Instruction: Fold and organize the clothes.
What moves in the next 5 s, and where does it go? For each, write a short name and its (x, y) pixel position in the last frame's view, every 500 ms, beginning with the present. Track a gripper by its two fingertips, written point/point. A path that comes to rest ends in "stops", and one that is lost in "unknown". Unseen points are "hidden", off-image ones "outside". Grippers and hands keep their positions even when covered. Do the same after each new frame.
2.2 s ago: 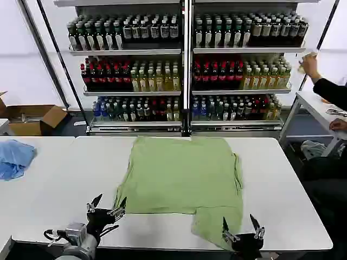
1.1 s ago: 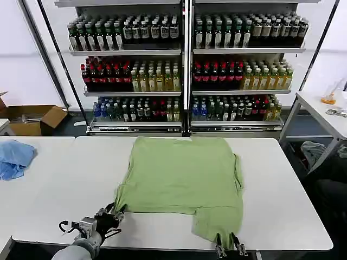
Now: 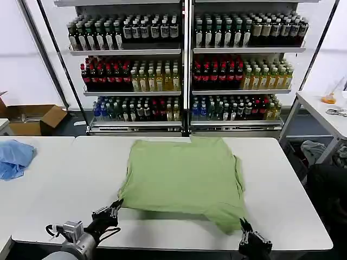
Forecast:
light green polo shirt: (184, 180) (184, 175) (183, 170) (183, 170) (183, 170) (183, 170) (183, 170) (185, 171) (189, 176) (193, 187) (193, 194)
left gripper: (121, 199)/(124, 200) (123, 190)/(125, 191) (125, 183)/(127, 184) (125, 181)/(131, 183) (123, 181)/(134, 183) (118, 186)/(137, 189) (120, 189)/(134, 190) (124, 191)/(131, 191) (127, 194)/(130, 195) (128, 206)/(131, 207) (121, 207)/(127, 208)
right gripper: (241, 218)/(243, 218) (242, 198)/(245, 198) (240, 178)/(242, 178) (232, 175)/(239, 173) (226, 174)/(238, 171) (229, 190)/(250, 187) (231, 195)/(244, 193) (237, 196)/(243, 195) (244, 201)/(246, 200) (249, 214)/(253, 213) (253, 216)/(262, 214)

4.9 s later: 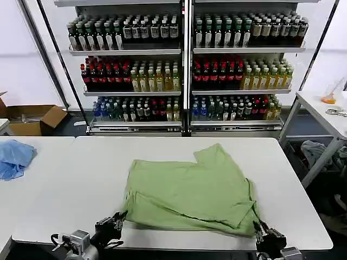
light green polo shirt: (193, 194) (192, 195) (192, 195) (192, 195) (192, 195) (192, 195) (192, 194) (192, 193) (191, 195) (190, 199) (190, 204)
left gripper: (125, 211)/(128, 212) (113, 188)/(128, 191) (117, 167)/(137, 170) (126, 158)/(144, 161) (129, 159)/(145, 163) (133, 160)/(145, 163) (137, 161)/(141, 161) (136, 158)/(139, 158) (135, 162)/(138, 162) (134, 171)/(136, 171) (135, 180)/(138, 181)
right gripper: (254, 222)/(260, 220) (243, 192)/(260, 188) (225, 164)/(243, 162) (216, 152)/(229, 150) (213, 151)/(224, 148) (212, 150)/(219, 148) (213, 150)/(216, 149) (215, 148)/(218, 147) (224, 153)/(226, 152) (236, 162)/(238, 161) (240, 174)/(242, 173)

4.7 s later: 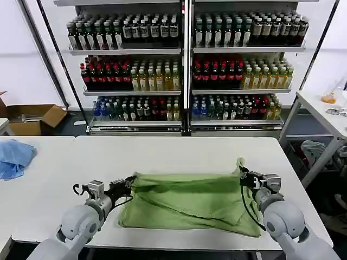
light green polo shirt: (190, 201) (190, 205) (191, 205) (191, 205) (191, 205) (170, 201) (128, 196) (134, 195) (144, 195) (146, 196) (146, 196)
left gripper: (134, 175)/(137, 176) (134, 183)/(138, 183) (128, 186)/(139, 187) (122, 189)/(140, 191) (125, 194)/(133, 195) (109, 189)/(112, 190) (71, 175)/(74, 176) (102, 167)/(105, 168) (140, 170)/(143, 172) (162, 168)/(166, 168) (138, 170)/(156, 166)
right gripper: (239, 167)/(241, 166) (240, 177)/(244, 176) (238, 180)/(251, 178) (237, 183)/(258, 180) (238, 182)/(261, 180) (240, 180)/(263, 177) (240, 178)/(263, 175) (241, 179)/(265, 176) (242, 180)/(266, 177) (240, 179)/(263, 176) (236, 177)/(260, 174)

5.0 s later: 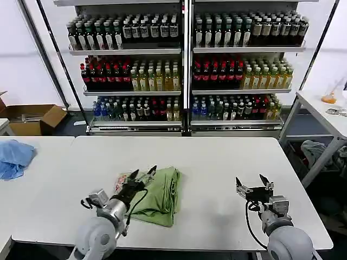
light green polo shirt: (146, 196) (146, 196) (146, 196) (146, 196) (151, 196) (149, 194) (108, 183) (80, 172) (132, 176) (148, 176) (157, 175)
left gripper: (138, 170)/(156, 166) (110, 181)/(130, 179) (111, 189)/(130, 187) (115, 190)/(134, 185) (129, 184)/(132, 184) (125, 180)/(127, 180) (97, 167)/(99, 167) (88, 163)/(91, 164) (158, 169)/(161, 170) (168, 159)/(179, 160) (152, 152)/(170, 153)
right gripper: (236, 177)/(260, 174) (237, 177)/(260, 174) (237, 177)/(261, 174) (239, 177)/(262, 174) (239, 177)/(263, 174) (239, 176)/(264, 174) (239, 174)/(264, 172) (240, 173)/(264, 171) (245, 174)/(270, 172) (240, 172)/(264, 170) (223, 168)/(245, 168)

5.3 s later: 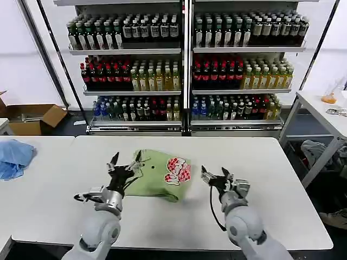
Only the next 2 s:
light green polo shirt: (157, 175) (157, 175) (166, 172) (175, 170) (182, 167)
left gripper: (119, 152)/(140, 151) (95, 160)/(119, 157) (94, 161)/(118, 158) stops
right gripper: (202, 165)/(222, 167) (177, 168)/(190, 169) (187, 162)/(197, 162) (196, 157)/(204, 156) (204, 152)/(210, 151)

